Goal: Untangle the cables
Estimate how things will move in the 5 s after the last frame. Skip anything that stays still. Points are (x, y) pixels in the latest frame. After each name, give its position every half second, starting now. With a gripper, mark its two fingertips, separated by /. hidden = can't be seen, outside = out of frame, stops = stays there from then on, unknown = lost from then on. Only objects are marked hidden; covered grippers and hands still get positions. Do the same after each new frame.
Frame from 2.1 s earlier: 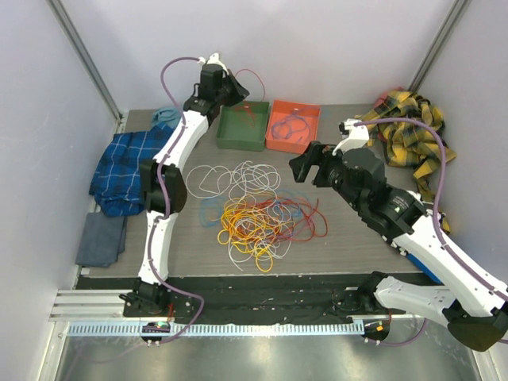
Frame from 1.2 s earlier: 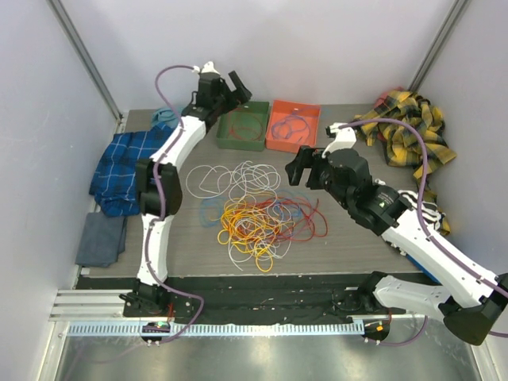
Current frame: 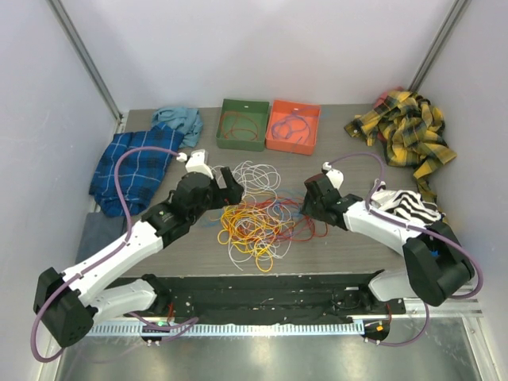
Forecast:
thin red cable: (284, 217) (284, 217) (286, 209) (287, 208) (287, 208) (288, 201) (308, 173) (338, 154) (316, 164) stops
thick red cable: (292, 219) (292, 219) (293, 217) (293, 217) (293, 217) (293, 215) (304, 207) (333, 200) (332, 205) stops
yellow cable: (250, 232) (250, 232) (250, 232) (250, 232) (250, 232) (252, 230) (270, 221) (303, 207) (306, 210) stops
short white cable: (260, 234) (260, 234) (261, 233) (261, 233) (261, 233) (263, 232) (277, 223) (303, 206) stops
coiled blue cable: (212, 212) (212, 212) (212, 212) (212, 212) (212, 212) hidden hidden (231, 216) stops
loose blue cable: (287, 206) (287, 206) (288, 205) (288, 205) (288, 205) (288, 203) (291, 195) (301, 184) (302, 189) stops
dark brown cable: (292, 222) (292, 222) (292, 219) (292, 219) (292, 219) (292, 217) (302, 209) (327, 200) stops
robot's left gripper: (216, 191)/(242, 187) (212, 196)/(238, 192) (217, 196)/(243, 191) (243, 188)/(266, 187) (234, 202)/(256, 201) (230, 209)/(253, 207) (238, 198)/(258, 197) (248, 183)/(269, 184) (263, 190)/(283, 200) (276, 172)/(299, 185) (294, 161)/(316, 171)
robot's right gripper: (304, 209)/(314, 212) (309, 211)/(309, 211) (321, 153)/(321, 153) (306, 143)/(324, 147) (299, 188)/(319, 192) (307, 194)/(308, 194) (327, 121)/(327, 121) (362, 97)/(362, 97) (321, 120)/(322, 120) (325, 116)/(325, 116) (324, 124)/(324, 124)

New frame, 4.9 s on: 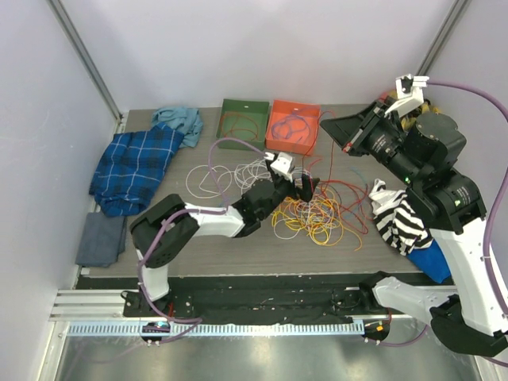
thin red cable: (316, 163) (313, 163) (255, 134) (241, 132) (226, 128) (226, 131) (222, 124) (219, 134) (227, 172) (235, 204) (241, 220)
robot's left gripper: (294, 165)/(317, 177) (279, 141)/(280, 142) (202, 53)/(202, 53) (217, 42)/(218, 42) (181, 32)/(182, 32) (195, 34)/(196, 34) (183, 34)/(184, 34) (186, 89)/(186, 89) (219, 98)/(220, 98) (227, 160)/(227, 161) (213, 189)/(214, 189)
robot's right gripper: (324, 122)/(324, 122) (327, 133)/(327, 133) (313, 128)/(314, 128) (284, 142)/(284, 142) (272, 198)/(292, 197) (267, 198)/(286, 195) (265, 208)/(267, 207) (242, 124)/(242, 124) (247, 180)/(247, 180) (244, 191)/(244, 191) (226, 225)/(236, 221)

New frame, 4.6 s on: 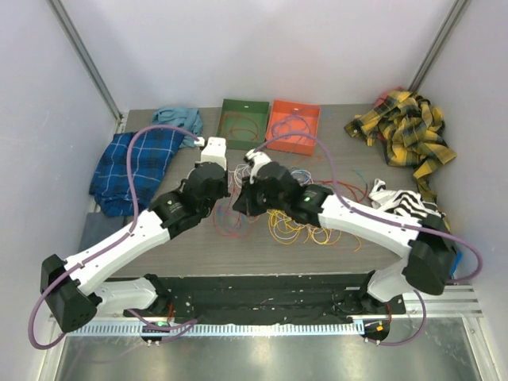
thin red cable: (237, 213) (242, 223) (249, 230) (257, 241) (256, 242) (255, 240) (254, 238) (254, 237) (252, 231) (249, 225) (237, 195)
robot's left gripper: (223, 174)/(224, 174) (208, 193)/(209, 193) (217, 198)/(217, 198) (243, 236)/(244, 236) (233, 244)/(256, 250) (220, 241)/(247, 246) (216, 240)/(243, 244) (219, 234)/(240, 236) (229, 231)/(231, 231) (228, 234)/(229, 234) (228, 154)/(229, 154)
robot's right gripper: (235, 207)/(236, 207) (227, 224)/(240, 219) (237, 212)/(249, 207) (262, 199)/(276, 194) (263, 213)/(277, 209) (263, 215)/(276, 210) (265, 219)/(279, 214) (266, 220)/(279, 216) (266, 221)/(279, 216) (268, 219)/(280, 215) (274, 214)/(287, 211)

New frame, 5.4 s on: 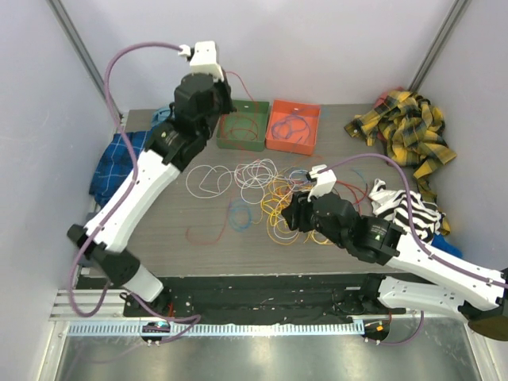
thin red cable: (225, 163) (225, 123) (230, 146) (229, 154) (229, 154) (229, 154) (232, 139) (239, 116) (241, 121) (242, 123) (242, 125)
robot's left gripper: (229, 86)/(230, 86) (227, 46)/(227, 46) (234, 100)/(243, 99) (215, 112)/(240, 109) (218, 139)/(241, 135) (228, 159)/(241, 157) (231, 151)/(232, 151) (234, 72)/(234, 72) (242, 76)/(242, 76) (247, 87)/(255, 85) (227, 101)/(251, 95)
robot's right gripper: (283, 211)/(296, 207) (288, 211)/(301, 207) (287, 211)/(300, 207) (285, 210)/(298, 206) (282, 212)/(295, 209) (282, 212)/(294, 209) (282, 212)/(294, 209) (284, 211)/(295, 208) (288, 210)/(299, 207) (292, 207)/(304, 204) (300, 203)/(313, 201)

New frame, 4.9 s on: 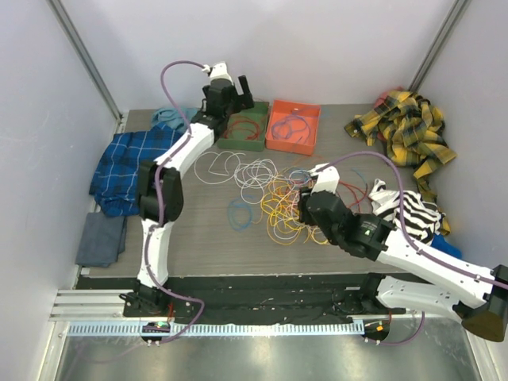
thick red cable: (332, 205) (332, 205) (332, 205) (332, 205) (332, 205) (332, 205) (326, 189) (265, 168) (246, 178) (249, 184) (240, 177)
long white cable: (238, 174) (238, 174) (238, 174) (238, 174) (238, 174) (238, 174) (238, 174) (230, 173) stops
yellow cable: (306, 210) (306, 210) (306, 210) (306, 210) (306, 210) (306, 210) (302, 211) (286, 211) (280, 212) stops
short white cable: (303, 208) (303, 208) (303, 208) (303, 208) (303, 208) (303, 208) (303, 207) (291, 206) (286, 208) stops
loose blue cable: (302, 189) (302, 189) (302, 189) (302, 189) (302, 189) (302, 189) (300, 188) (283, 185) (279, 191) stops
dark brown cable: (327, 202) (327, 202) (327, 202) (327, 202) (327, 202) (327, 202) (322, 200) (308, 192) (298, 187) stops
robot's left gripper: (227, 101)/(251, 95) (240, 165)/(269, 164) (216, 197)/(243, 194) (219, 205)/(246, 202) (220, 207)/(247, 203) (221, 208)/(248, 204) (217, 204)/(244, 200) (196, 188)/(221, 186) (180, 182)/(207, 180) (196, 172)/(225, 173) (198, 136)/(198, 136)
robot's right gripper: (300, 203)/(313, 201) (345, 191)/(358, 197) (343, 209)/(354, 217) (339, 222)/(351, 236) (343, 214)/(350, 230) (346, 220)/(346, 220) (327, 149)/(327, 149) (213, 127)/(213, 127) (210, 142)/(211, 142) (220, 158)/(221, 158) (231, 166)/(238, 165)

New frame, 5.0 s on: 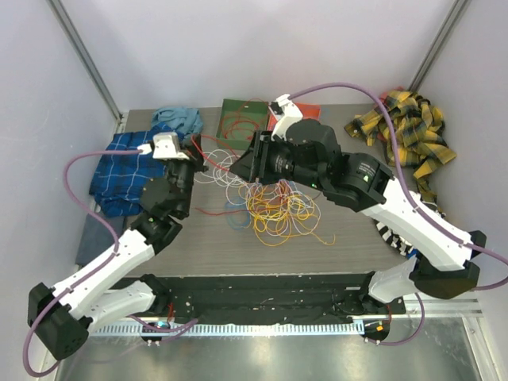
thick red cable: (240, 176) (182, 147) (200, 158) (220, 169) (239, 181) (238, 179) (236, 179) (237, 179) (240, 177) (253, 163) (261, 168)
yellow cable: (280, 213) (277, 220) (268, 226) (259, 232) (250, 239) (249, 239) (249, 239) (249, 239) (250, 239) (252, 241) (252, 242)
short white cable: (286, 209) (280, 212) (272, 218) (264, 223) (255, 229) (255, 229) (255, 229) (255, 229) (255, 229) (259, 229) (260, 228)
coiled blue cable: (238, 214) (236, 214) (233, 215) (230, 215) (227, 216) stops
loose blue cable: (279, 191) (270, 198) (263, 203) (256, 208) (249, 213) (249, 213) (249, 213) (249, 213) (249, 214) (245, 224) (245, 225)
dark brown cable: (298, 187) hidden hidden hidden (278, 221) stops
robot's left gripper: (196, 133)/(197, 133) (98, 65)/(99, 65) (82, 12)/(83, 12) (211, 106)/(211, 106) (218, 113)/(218, 113) (218, 105)/(219, 105) (215, 104)/(216, 104) (217, 108)/(217, 108) (217, 110)/(218, 110) (224, 130)/(225, 130) (256, 150)/(262, 152)
robot's right gripper: (231, 168)/(242, 167) (247, 190)/(268, 187) (246, 194)/(267, 189) (259, 199)/(279, 193) (276, 198)/(297, 193) (278, 199)/(300, 195) (275, 192)/(296, 190) (275, 190)/(293, 188) (281, 190)/(281, 190) (275, 106)/(276, 106) (266, 110)/(266, 110)

